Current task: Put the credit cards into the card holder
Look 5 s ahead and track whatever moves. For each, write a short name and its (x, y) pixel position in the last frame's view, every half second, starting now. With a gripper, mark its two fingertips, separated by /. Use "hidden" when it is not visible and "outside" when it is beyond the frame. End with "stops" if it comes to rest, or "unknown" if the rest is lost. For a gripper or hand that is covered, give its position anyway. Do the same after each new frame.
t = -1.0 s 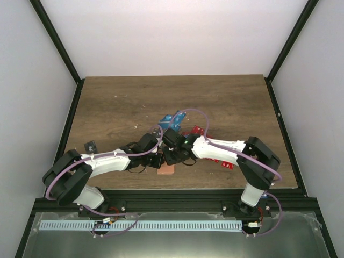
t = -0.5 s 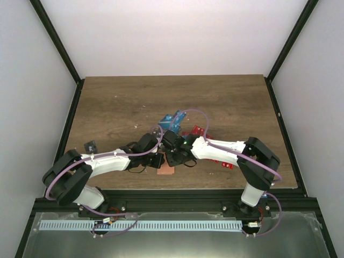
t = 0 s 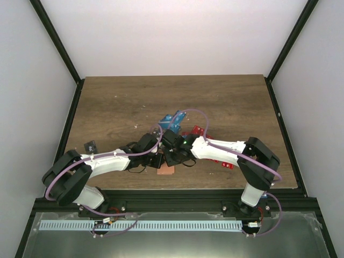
robot's left gripper: (164, 161)/(164, 161) (164, 162)/(164, 162) (161, 164)/(161, 164) (160, 161)/(161, 161) (161, 162)/(161, 162) (161, 162)/(161, 162) (160, 162)/(161, 162) (160, 162)/(160, 162) (160, 162)/(160, 162) (159, 163)/(159, 163) (154, 164)/(155, 164)
robot's right gripper: (171, 160)/(171, 160) (168, 160)/(168, 160) (166, 161)/(166, 161) (167, 162)/(167, 162) (167, 162)/(167, 162) (166, 162)/(166, 162) (166, 162)/(166, 162) (165, 163)/(165, 163) (164, 165)/(164, 165) (162, 165)/(163, 164) (154, 167)/(163, 164)

